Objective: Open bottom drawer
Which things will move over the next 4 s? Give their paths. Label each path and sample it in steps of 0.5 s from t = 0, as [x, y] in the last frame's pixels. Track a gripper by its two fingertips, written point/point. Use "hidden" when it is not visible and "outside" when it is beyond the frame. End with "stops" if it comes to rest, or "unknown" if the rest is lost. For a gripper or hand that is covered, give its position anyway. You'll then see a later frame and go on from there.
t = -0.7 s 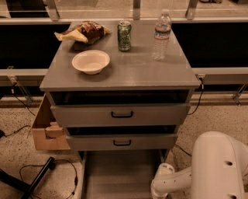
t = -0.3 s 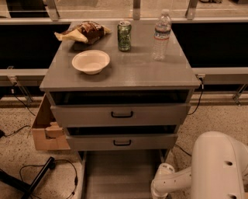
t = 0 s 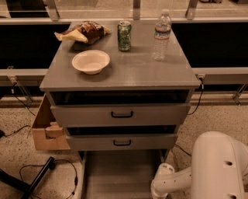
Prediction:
white robot gripper: outside [155, 197]/[161, 197] [155, 197]/[161, 197] [155, 196]/[161, 196] [153, 195]/[160, 194] [155, 185]/[161, 185] [157, 184]/[163, 184] [160, 185]/[166, 186] [165, 192]/[170, 195]

